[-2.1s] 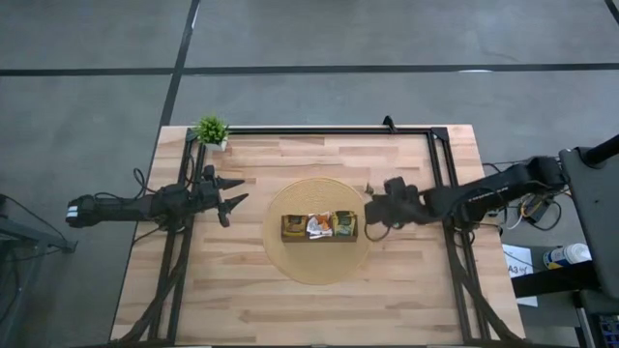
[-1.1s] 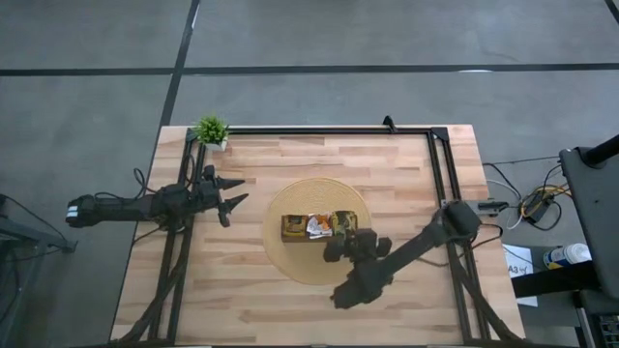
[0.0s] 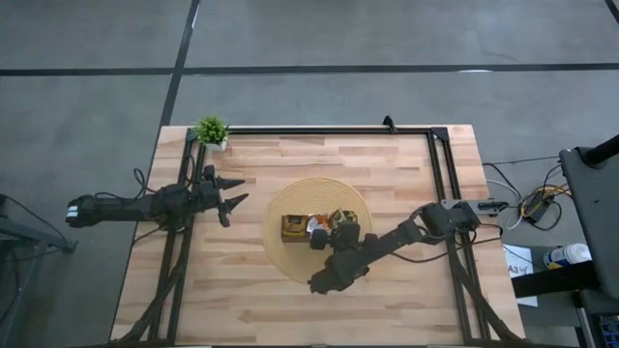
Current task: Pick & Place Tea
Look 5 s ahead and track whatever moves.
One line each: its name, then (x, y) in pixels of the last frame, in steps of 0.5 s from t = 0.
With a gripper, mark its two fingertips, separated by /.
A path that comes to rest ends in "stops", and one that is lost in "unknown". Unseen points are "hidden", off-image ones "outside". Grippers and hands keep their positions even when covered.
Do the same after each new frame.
robot's right gripper: (340, 222)/(342, 222) (337, 221)/(340, 221) (335, 223)/(345, 224) (338, 226)/(350, 228) (333, 225)/(344, 227) (336, 229)/(347, 232) (328, 225)/(340, 227) (334, 227)/(346, 229) (323, 221)/(335, 222) (323, 214)/(335, 215) (335, 217)/(346, 219)

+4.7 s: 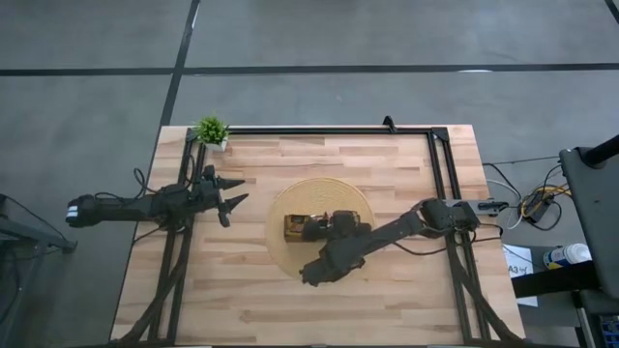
robot's right gripper: (327, 212)/(339, 212) (335, 221)/(345, 223) (326, 218)/(337, 219) (334, 230)/(345, 231) (343, 233)/(345, 234) (344, 231)/(344, 231) (339, 229)/(339, 229) (344, 230)/(344, 230) (333, 227)/(333, 227) (330, 219)/(330, 219) (297, 219)/(297, 219)

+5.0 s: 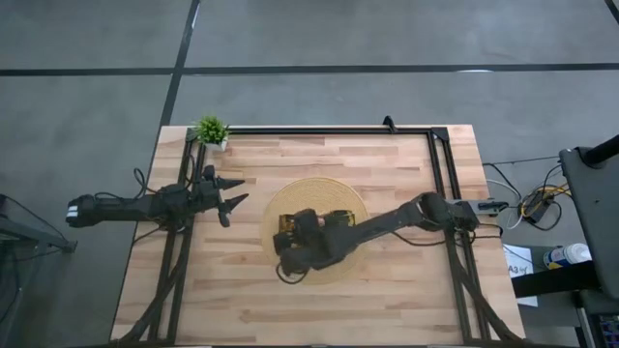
robot's right gripper: (297, 219)/(297, 219) (319, 220)/(319, 220) (319, 214)/(319, 214) (317, 214)/(317, 214) (317, 213)/(317, 213) (306, 209)/(306, 209) (305, 204)/(305, 204) (306, 193)/(306, 193) (268, 193)/(268, 193) (254, 217)/(254, 217) (301, 212)/(301, 212)

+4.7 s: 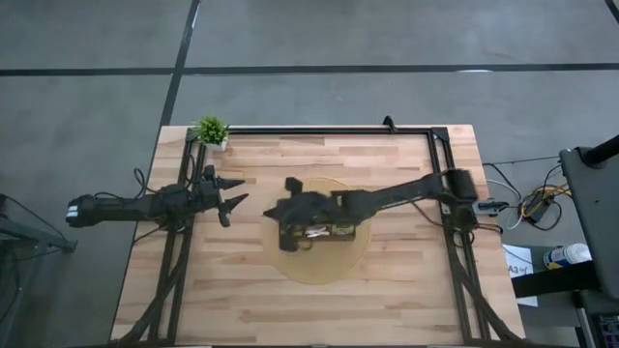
robot's right gripper: (265, 216)/(265, 216) (328, 207)/(328, 207) (380, 198)/(380, 198) (405, 192)/(405, 192) (396, 201)/(396, 201) (394, 196)/(394, 196) stops

